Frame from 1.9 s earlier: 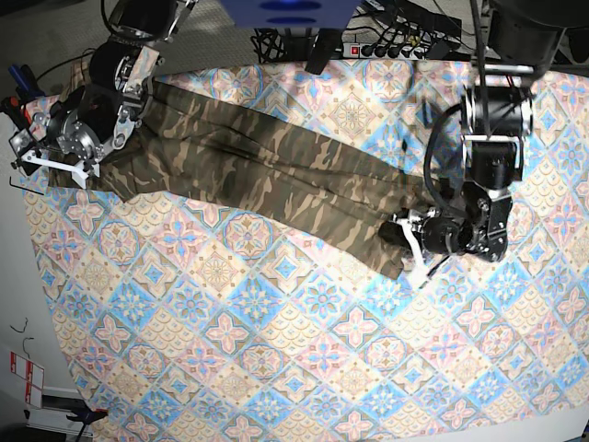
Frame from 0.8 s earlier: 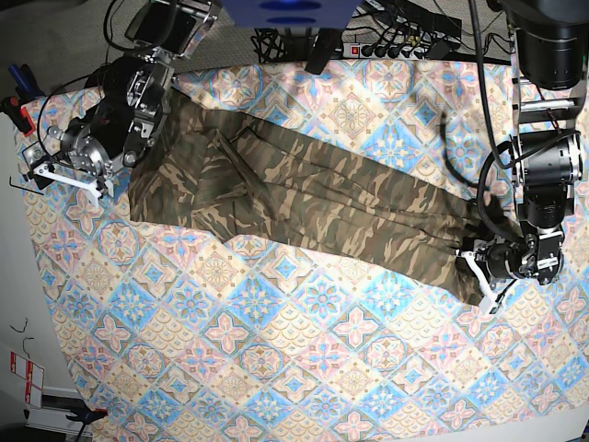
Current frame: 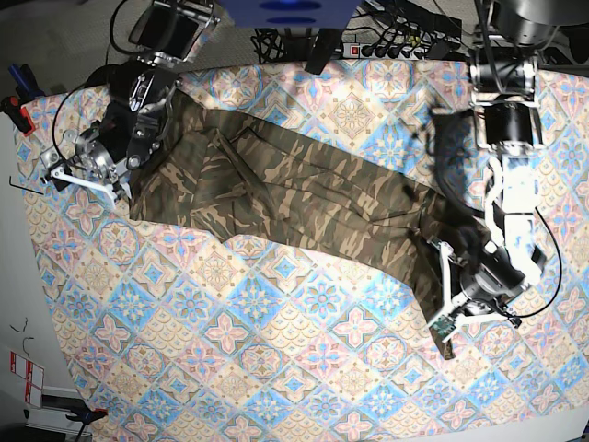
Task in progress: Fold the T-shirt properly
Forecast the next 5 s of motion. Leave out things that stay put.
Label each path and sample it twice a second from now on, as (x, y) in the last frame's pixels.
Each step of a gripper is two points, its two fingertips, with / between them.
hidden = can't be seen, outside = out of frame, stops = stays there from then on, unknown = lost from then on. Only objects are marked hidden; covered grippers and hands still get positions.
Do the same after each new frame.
camouflage T-shirt: (287, 197) (269, 189) (267, 185) (267, 185) (267, 185) (267, 185) (267, 185) (268, 185) (265, 187) (218, 195) (212, 204)
robot's left gripper: (465, 292)/(459, 287) (340, 252)/(337, 246) (294, 210)/(289, 195) (216, 246)/(207, 214) (425, 273)/(405, 249) (440, 253)/(419, 231) (444, 254)/(423, 232) (445, 256)/(424, 234) (443, 214)/(425, 192) (370, 197)/(355, 182) (313, 228)/(299, 211)
robot's right gripper: (86, 127)/(51, 147) (91, 129)/(56, 148) (86, 123)/(50, 140) (85, 124)/(50, 141) (114, 144)/(75, 152) (136, 157)/(100, 152) (151, 147)/(126, 136) (221, 157)/(193, 152) (221, 146)/(212, 145) (148, 156)/(147, 156) (138, 193)/(136, 193)

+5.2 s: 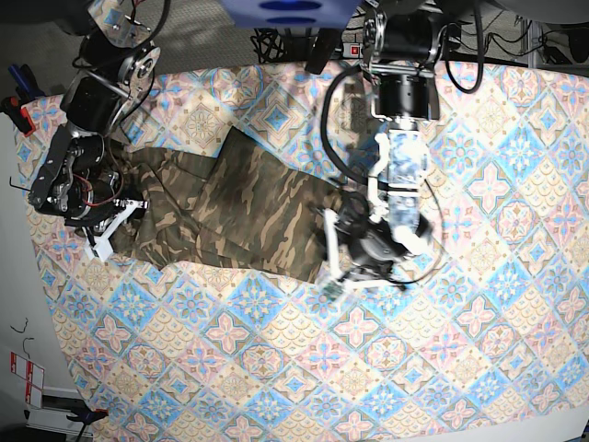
camouflage T-shirt: (221, 208) (221, 208) (221, 225) (244, 226) (258, 230) (267, 232) (267, 223) (267, 217) (262, 217) (249, 220) (243, 224)
robot's left gripper: (353, 267)/(335, 252) (364, 234)/(347, 223) (327, 231)/(311, 220) (302, 220)/(286, 209) (348, 222)/(332, 210) (371, 224)/(354, 213) (390, 215)/(373, 204) (373, 251)/(361, 239) (301, 243)/(300, 243) (273, 225)/(273, 224) (249, 202)/(248, 202)
robot's right gripper: (145, 198)/(143, 197) (145, 197)/(143, 197) (170, 229)/(169, 229) (250, 222)/(248, 223) (277, 202)/(250, 226) (322, 219)/(299, 255) (281, 243)/(247, 267) (229, 218)/(229, 218) (176, 237)/(176, 237) (160, 210)/(160, 210) (132, 216)/(131, 216)

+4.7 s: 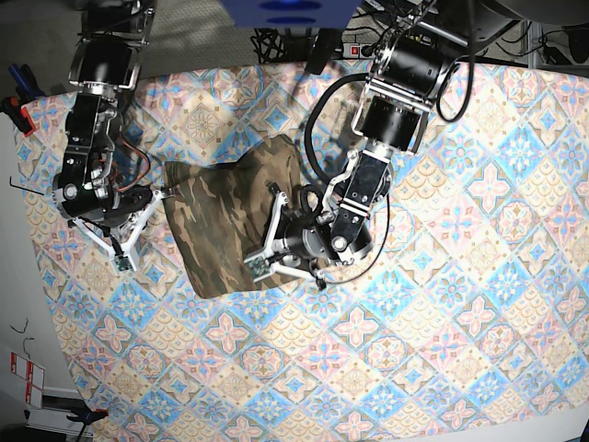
camouflage T-shirt: (242, 221) (244, 227) (244, 227) (244, 227) (231, 224) (230, 230) (229, 237) (229, 241) (232, 240) (237, 238) (239, 233)
robot's left gripper: (269, 248)/(268, 248) (261, 180)/(261, 179) (279, 156)/(279, 156) (276, 158)/(276, 158) (273, 186)/(273, 185) (276, 224)/(276, 224) (277, 279)/(277, 279) (279, 285)/(279, 285) (329, 257)/(329, 256) (392, 222)/(392, 222) (410, 207)/(410, 207)
robot's right gripper: (141, 210)/(141, 210) (128, 233)/(127, 233) (177, 281)/(177, 281) (197, 288)/(196, 288) (171, 245)/(171, 245) (145, 174)/(145, 174) (179, 176)/(179, 176) (150, 204)/(150, 204) (121, 215)/(121, 215) (156, 192)/(156, 193) (141, 195)/(141, 195)

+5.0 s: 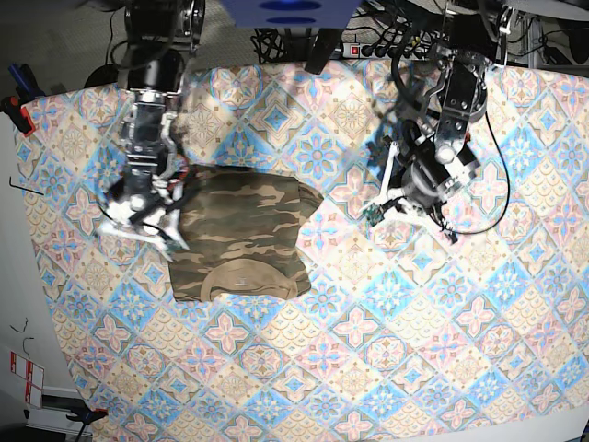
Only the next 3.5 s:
robot's left gripper: (410, 207)/(410, 207) (404, 146)/(404, 146) (398, 90)/(397, 89) (391, 38)/(390, 37) outside (400, 7)/(400, 6) (415, 39)/(415, 39) (414, 47)/(414, 46)
robot's right gripper: (141, 195)/(141, 195) (81, 136)/(81, 136) (100, 67)/(100, 67) (109, 33)/(109, 33) (149, 8)/(148, 8) (196, 2)/(196, 2) (209, 10)/(209, 10) (214, 12)/(213, 12)

